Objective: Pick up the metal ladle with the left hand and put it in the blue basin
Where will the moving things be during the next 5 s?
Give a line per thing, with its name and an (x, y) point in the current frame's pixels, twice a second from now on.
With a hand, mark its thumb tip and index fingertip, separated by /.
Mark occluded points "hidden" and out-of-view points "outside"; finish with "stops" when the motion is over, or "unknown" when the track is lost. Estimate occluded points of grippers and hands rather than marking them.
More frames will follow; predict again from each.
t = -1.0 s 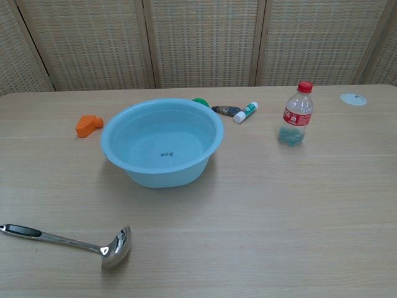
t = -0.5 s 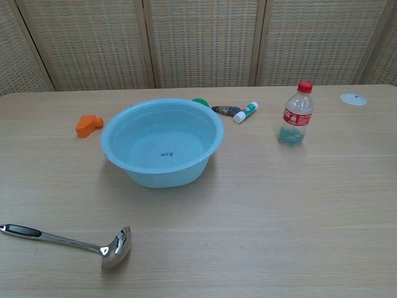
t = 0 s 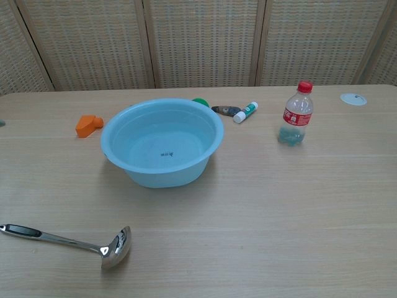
metal ladle with black grip: (76, 244) (76, 244) (76, 244) (76, 244) (76, 244) (72, 252) (78, 229) (89, 190) (120, 114) (138, 106) (159, 133)
five-fingered robot hand: (0, 149)/(4, 124) (3, 217)/(30, 195) (11, 232)/(29, 214) (19, 238)/(36, 222) (22, 243)/(39, 228) (21, 237)/(30, 227) (19, 209)/(27, 199) (29, 171)/(37, 160) (56, 96)/(64, 86) (86, 84)/(91, 78) (120, 109)/(125, 105)

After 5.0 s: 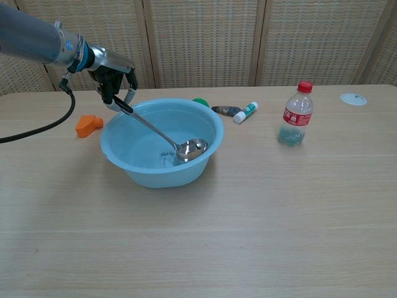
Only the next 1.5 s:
five-fingered robot hand: (120, 109)/(125, 105) (123, 116)/(128, 112) (119, 112)/(123, 108) (119, 100)/(123, 95)

